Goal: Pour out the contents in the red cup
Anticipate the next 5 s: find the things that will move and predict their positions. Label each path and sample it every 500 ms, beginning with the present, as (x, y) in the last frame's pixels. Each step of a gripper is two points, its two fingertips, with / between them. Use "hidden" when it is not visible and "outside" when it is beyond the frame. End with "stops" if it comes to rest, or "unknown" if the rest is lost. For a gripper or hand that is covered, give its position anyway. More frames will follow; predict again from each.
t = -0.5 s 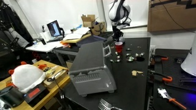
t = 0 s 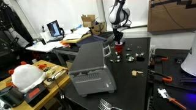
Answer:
gripper: (119, 44)/(119, 44) (119, 45)/(119, 46) (118, 47)/(118, 47) (118, 47)/(118, 47) (119, 46)/(117, 48) (119, 46)/(117, 48) (117, 45)/(117, 45) (117, 42)/(117, 42) (118, 35)/(118, 35) (123, 33)/(123, 33) (129, 33)/(129, 33)

